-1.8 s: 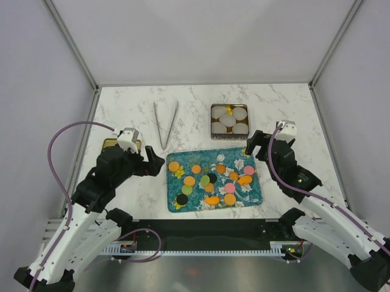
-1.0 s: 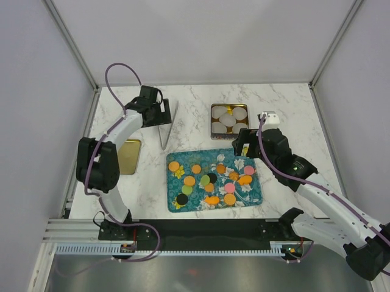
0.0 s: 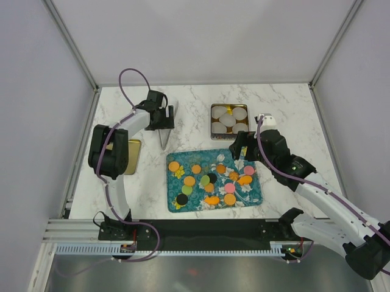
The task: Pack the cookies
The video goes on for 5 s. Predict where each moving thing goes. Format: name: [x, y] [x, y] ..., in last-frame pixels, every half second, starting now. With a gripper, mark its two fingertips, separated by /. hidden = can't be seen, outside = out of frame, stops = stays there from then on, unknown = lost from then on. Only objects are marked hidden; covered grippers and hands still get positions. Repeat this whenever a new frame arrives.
metal tongs: [166, 125] [166, 125] [166, 125] [164, 124] [176, 133] [182, 152] [181, 179] [182, 182] [182, 182] [182, 183] [187, 175]
round orange cookie: [196, 169] [196, 169] [196, 169] [196, 169] [196, 169] [196, 169] [196, 169] [196, 169] [196, 169] [196, 169] [201, 158]
robot's left gripper: [155, 129]/[172, 128] [158, 132]/[173, 132] [158, 132]/[172, 131] [159, 129]/[169, 129] [165, 117]/[176, 117] [177, 157]/[186, 159] [172, 183]/[180, 187] [172, 185]/[182, 189] [172, 184]/[181, 188] [173, 186]/[182, 190] [177, 181]/[184, 184]
robot's right gripper: [230, 147]/[251, 146] [229, 149]/[249, 148] [228, 149]/[248, 147] [228, 149]/[248, 146] [229, 145]/[249, 141] [234, 140]/[256, 137] [235, 142]/[257, 138] [235, 142]/[258, 139] [237, 144]/[259, 140] stops

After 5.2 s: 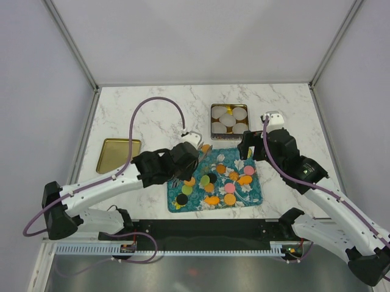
metal tongs: [191, 165] [209, 119] [210, 119] [211, 120] [209, 126] [204, 147] [200, 179] [202, 182] [203, 183] [204, 182] [206, 182]
round orange cookie: [206, 148] [218, 106] [218, 110] hidden hidden [218, 114] stops
robot's left gripper: [185, 167]/[192, 170] [202, 123]/[209, 125] [205, 121]/[211, 123] [204, 122]/[212, 125] [204, 122]/[213, 125] [197, 138]/[207, 143] [194, 180]/[202, 186] [193, 181]/[202, 188] [193, 182]/[203, 189] [195, 182]/[205, 189] [198, 184]/[205, 189]

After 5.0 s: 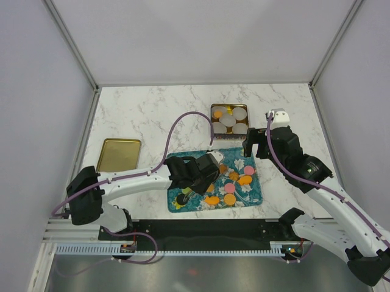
metal tongs: [206, 182] [209, 176] [212, 146] [224, 124] [230, 122] [230, 121] [227, 120] [213, 155] [206, 183] [214, 191] [223, 187]
round orange cookie: [222, 169] [224, 164] [224, 134] [234, 113] [240, 113] stops
robot's left gripper: [198, 184]/[205, 189] [202, 176]/[209, 181] [203, 151]/[211, 154] [219, 126]/[226, 129] [222, 124]/[229, 127] [221, 122]/[231, 125] [219, 121]/[228, 125] [199, 164]/[208, 170] [196, 187]/[204, 193] [206, 189]/[215, 197] [216, 187]/[224, 195]
robot's right gripper: [244, 143]/[267, 141] [244, 140]/[267, 138] [243, 135]/[267, 134] [245, 131]/[268, 131] [247, 134]/[271, 134] [247, 134]/[271, 134] [247, 134]/[271, 134] [247, 128]/[270, 129] stops

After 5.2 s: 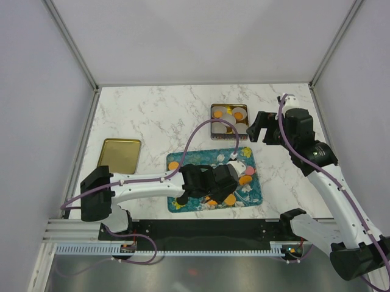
metal tongs: [227, 186] [228, 186] [228, 187] [225, 165] [220, 131] [220, 125] [221, 126] [221, 124] [214, 149] [199, 182] [192, 186]
orange fish-shaped cookie: [244, 180] [245, 180] [246, 180] [240, 156] [232, 119] [228, 114] stops
robot's left gripper: [217, 188]/[225, 196] [219, 188]/[226, 196] [221, 189]/[226, 195] [220, 182]/[226, 187] [212, 132]/[219, 135] [213, 128]/[219, 131] [211, 128]/[219, 131] [213, 126]/[221, 130] [208, 146]/[217, 151] [190, 181]/[199, 187] [178, 188]/[188, 194]

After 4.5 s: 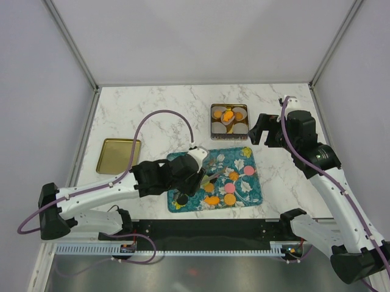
metal tongs: [199, 182] [192, 186] [188, 189] [188, 190] [188, 190] [192, 185] [196, 181] [194, 181] stops
round green cookie: [205, 180] [205, 180] [204, 180] [204, 180] [203, 178] [205, 175] [207, 172] stops
robot's left gripper: [190, 181]/[199, 187] [178, 188]/[188, 194] [177, 189]/[187, 196] [179, 192]/[188, 197] [181, 192]/[187, 196] [184, 186]/[191, 190] [189, 181]/[196, 185] [188, 179]/[199, 185] [180, 183]/[191, 188] [183, 185]/[193, 189] [184, 186]/[192, 189]

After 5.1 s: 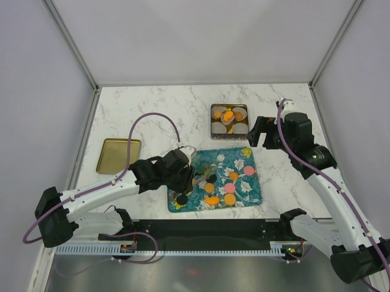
metal tongs: [191, 182] [193, 180] [197, 171] [214, 143] [227, 129] [229, 129] [229, 130] [227, 129] [215, 157] [215, 176] [220, 178]
round green cookie: [204, 171] [204, 168] [209, 160] [225, 134] [236, 123] [238, 124] [240, 127] stops
robot's left gripper: [184, 185]/[191, 188] [184, 184]/[191, 187] [187, 177]/[194, 179] [209, 143]/[215, 145] [221, 134]/[227, 136] [222, 134]/[228, 136] [220, 134]/[229, 138] [220, 134]/[229, 138] [203, 156]/[212, 161] [205, 179]/[213, 186] [210, 178]/[219, 186]

